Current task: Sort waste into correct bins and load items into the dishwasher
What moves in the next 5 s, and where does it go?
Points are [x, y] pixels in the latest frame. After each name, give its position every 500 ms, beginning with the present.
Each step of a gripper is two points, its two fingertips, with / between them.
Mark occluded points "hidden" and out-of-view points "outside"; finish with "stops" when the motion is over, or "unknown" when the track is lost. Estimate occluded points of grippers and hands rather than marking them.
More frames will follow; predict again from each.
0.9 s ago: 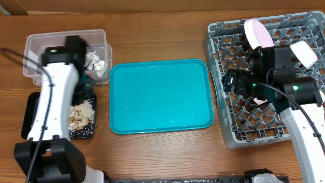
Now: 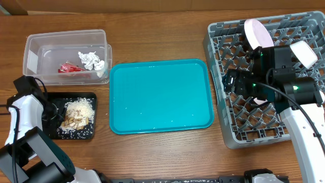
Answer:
robot's left gripper: [63, 121]/[64, 117] [62, 128]/[68, 114] [62, 104]/[75, 86] [102, 97]/[128, 98] [86, 103]/[116, 103] [82, 126]/[113, 127] [83, 133]/[114, 133] stops
robot's right gripper: [224, 81]/[250, 85] [224, 81]/[250, 85] [214, 74]/[239, 75] [199, 82]/[223, 78] [217, 83]/[244, 82] [225, 106]/[252, 105] [224, 108]/[251, 107] [250, 94]/[279, 97] [242, 99]/[271, 98] [234, 104]/[261, 101] [234, 104]/[261, 101]

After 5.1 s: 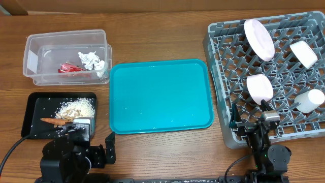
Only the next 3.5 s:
robot's left gripper: [83, 133]/[114, 134] [77, 128]/[109, 127] [86, 106]/[114, 106] [91, 107]/[118, 108] stops

